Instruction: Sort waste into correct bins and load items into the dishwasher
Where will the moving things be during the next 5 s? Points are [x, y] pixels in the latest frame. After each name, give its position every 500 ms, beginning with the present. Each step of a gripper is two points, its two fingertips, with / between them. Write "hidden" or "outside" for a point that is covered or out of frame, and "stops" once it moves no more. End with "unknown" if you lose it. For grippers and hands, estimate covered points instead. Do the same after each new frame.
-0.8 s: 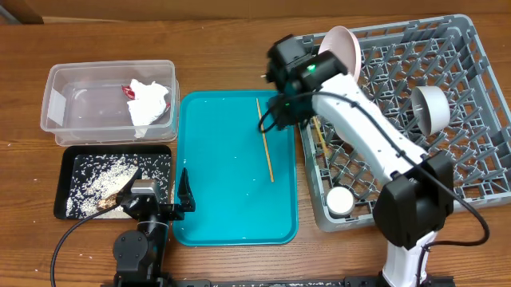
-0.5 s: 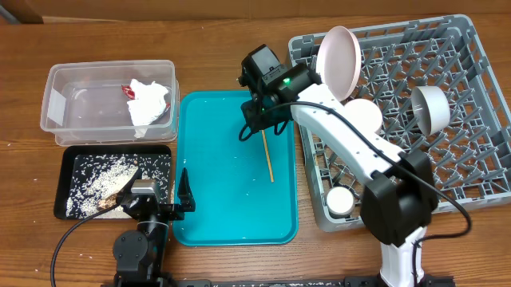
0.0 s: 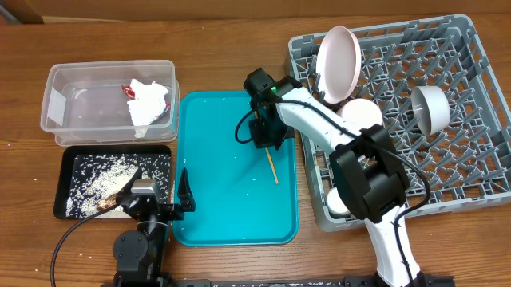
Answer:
wooden chopstick: [265, 143] [274, 98] [313, 110] hidden hidden hidden hidden hidden hidden hidden hidden
robot's right gripper: [266, 145]/[267, 145] [280, 92]/[280, 92] [311, 107]/[316, 106] [283, 89]/[326, 75] [359, 123]/[411, 113] [405, 139]/[467, 129] [368, 160]/[414, 154] [360, 164]/[403, 158] stops

